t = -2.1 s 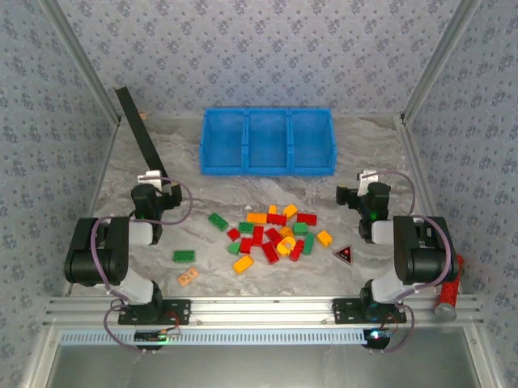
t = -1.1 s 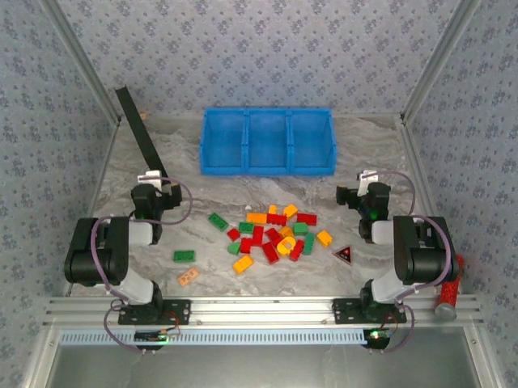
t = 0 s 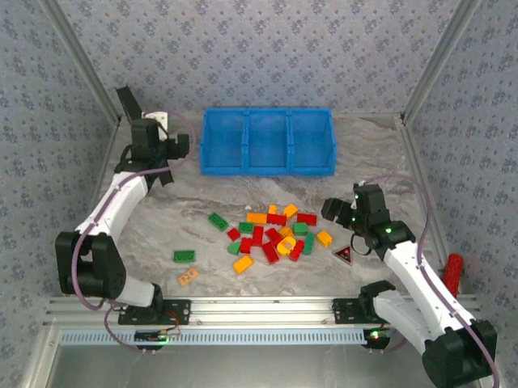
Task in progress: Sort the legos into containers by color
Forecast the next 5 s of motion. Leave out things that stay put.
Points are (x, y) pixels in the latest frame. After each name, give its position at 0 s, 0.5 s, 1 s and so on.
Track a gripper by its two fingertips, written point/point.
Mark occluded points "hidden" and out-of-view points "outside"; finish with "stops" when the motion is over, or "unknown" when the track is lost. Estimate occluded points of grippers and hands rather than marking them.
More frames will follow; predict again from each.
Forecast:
small yellow brick: (324, 238) (322, 237) (321, 237) (320, 237) (322, 217) (324, 197) hidden hidden hidden (309, 150) (310, 148)
robot's left gripper: (153, 138)/(182, 138) (177, 140)/(204, 145) (180, 142)/(208, 148) (181, 142)/(209, 149) (181, 143)/(209, 151) (182, 153)/(210, 159) (185, 197)/(213, 191) (196, 216)/(221, 205) (201, 220)/(225, 208) (204, 224)/(227, 211) (209, 227)/(228, 215)
robot's right gripper: (327, 206)/(350, 215) (319, 234)/(339, 248) (317, 233)/(333, 249) (315, 229)/(326, 239) (320, 236)/(330, 243) (323, 210)/(333, 216) (313, 151)/(323, 153) (305, 144)/(314, 144) (305, 150)/(315, 149) (304, 148)/(317, 147) (303, 148)/(319, 148)

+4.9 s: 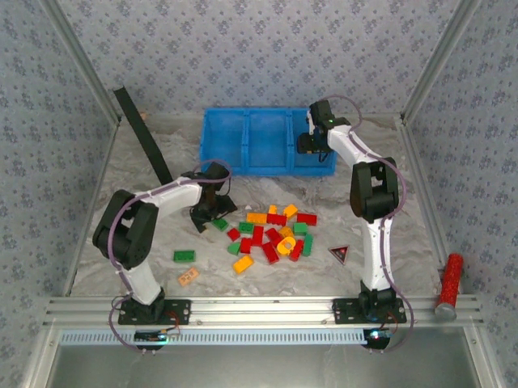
long green brick: (218, 221) (216, 224) (219, 221) (222, 190) (224, 160) (226, 150) (226, 155) stops
robot's left gripper: (208, 227)/(229, 214) (209, 228)/(220, 221) (215, 223)/(223, 219) (228, 171)/(236, 168) (226, 150)/(233, 147) (221, 152)/(227, 150) (222, 159)/(229, 156) (222, 158)/(229, 156) (219, 159)/(234, 154) (218, 144)/(235, 138) (207, 162)/(227, 157)
robot's right gripper: (303, 148)/(319, 147) (303, 141)/(320, 141) (304, 186)/(322, 187) (297, 213)/(321, 217) (296, 214)/(321, 216) (293, 214)/(318, 216) (294, 217)/(318, 217) (297, 220)/(319, 219) (299, 219)/(316, 219) (306, 218)/(322, 217) (300, 172)/(316, 171)

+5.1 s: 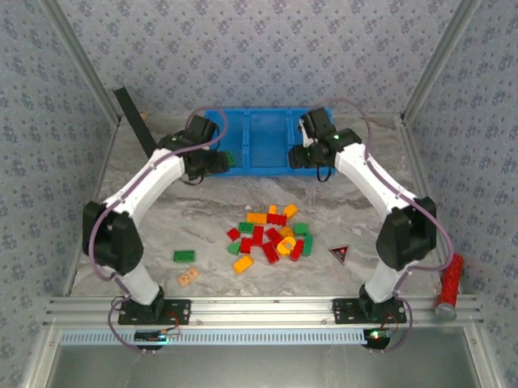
long green brick: (185, 256) (185, 256) (185, 256) (185, 256) (185, 256) (185, 256) (185, 253) (189, 237) (193, 221) (200, 200) (209, 176)
robot's left gripper: (203, 173)/(222, 167) (179, 234)/(197, 219) (168, 259)/(181, 238) (169, 279)/(181, 256) (177, 269)/(186, 247) (179, 264)/(187, 242) (179, 263)/(188, 242) (183, 258)/(187, 250) (186, 243)/(191, 236) (199, 197)/(205, 192) (214, 155)/(219, 150)
robot's right gripper: (295, 161)/(311, 160) (269, 146)/(282, 140) (262, 154)/(274, 147) (261, 157)/(272, 150) (259, 153)/(273, 144) (257, 151)/(273, 139) (259, 148)/(275, 137) (267, 143)/(286, 135) (288, 196)/(308, 196) (285, 226)/(305, 229) (303, 240)/(322, 246)

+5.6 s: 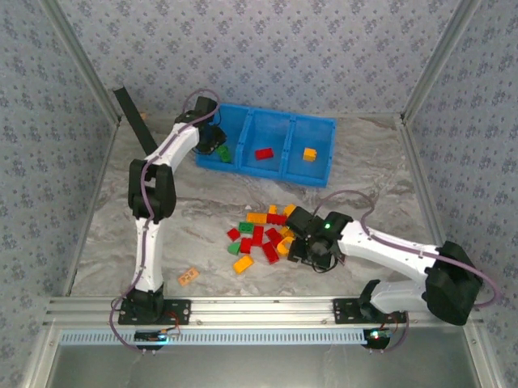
long red brick: hidden hidden (296, 250) (296, 250) (300, 252) hidden hidden hidden hidden hidden (254, 162)
robot's left gripper: (214, 148)/(219, 144) (217, 145)/(222, 140) (217, 142)/(222, 137) (217, 148)/(223, 142) (217, 146)/(228, 138) (220, 143)/(234, 136) (211, 153)/(228, 150) (209, 210)/(226, 211) (222, 237)/(239, 242) (228, 243)/(244, 248) (228, 246)/(244, 252)
robot's right gripper: (295, 259)/(312, 264) (289, 260)/(306, 265) (289, 257)/(304, 260) (290, 254)/(302, 256) (294, 256)/(301, 257) (298, 245)/(304, 245) (288, 188)/(294, 187) (263, 148)/(269, 147) (257, 154)/(262, 152) (258, 159)/(265, 158) (256, 161)/(266, 160)

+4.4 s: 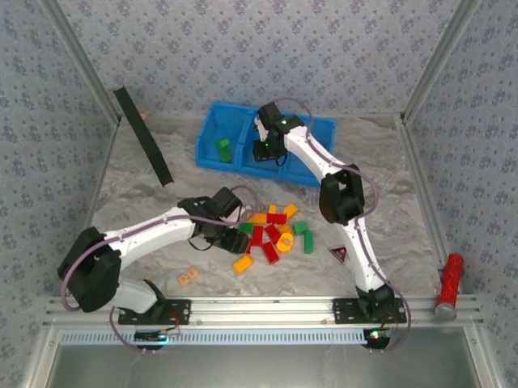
small green brick: (234, 248) hidden hidden hidden hidden hidden hidden hidden hidden hidden (215, 157)
robot's left gripper: (227, 242)/(243, 247) (229, 245)/(245, 251) (226, 248)/(242, 254) (229, 246)/(244, 252) (231, 245)/(240, 250) (232, 243)/(239, 247) (225, 187)/(232, 188) (221, 146)/(229, 145) (220, 141)/(227, 140) (216, 150)/(225, 149) (217, 147)/(229, 145)
robot's right gripper: (259, 158)/(265, 157) (256, 161)/(266, 159) (254, 153)/(265, 151) (272, 179)/(284, 176) (285, 209)/(297, 207) (283, 233)/(300, 234) (278, 237)/(296, 240) (275, 244)/(295, 248) (275, 245)/(294, 248) (278, 247)/(291, 248) (274, 239)/(286, 240)

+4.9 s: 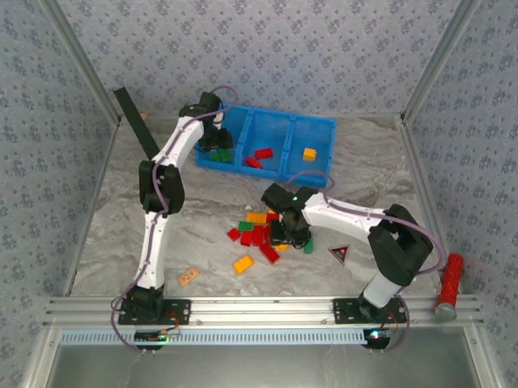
yellow ring brick: (282, 242) (285, 220) hidden hidden hidden hidden (305, 167) hidden (305, 167) stops
small red brick: (233, 234) (233, 234) (233, 234) (233, 234) (233, 234) (233, 234) (233, 234) (233, 234) (239, 223) (248, 205) hidden
robot's left gripper: (216, 149)/(227, 148) (216, 136)/(230, 134) (214, 189)/(229, 191) (220, 227)/(235, 229) (221, 232)/(237, 231) (222, 238)/(238, 238) (226, 237)/(242, 237) (228, 237)/(241, 238) (232, 234)/(241, 236) (250, 190)/(259, 191) (260, 154)/(268, 154)
robot's right gripper: (276, 244)/(289, 244) (283, 220)/(295, 220) (305, 170)/(317, 169) (303, 153)/(314, 151) (302, 158)/(312, 156) (300, 158)/(313, 156) (299, 164)/(316, 161) (299, 169)/(317, 165) (289, 221)/(304, 213) (277, 243)/(292, 235) (270, 256)/(286, 246)

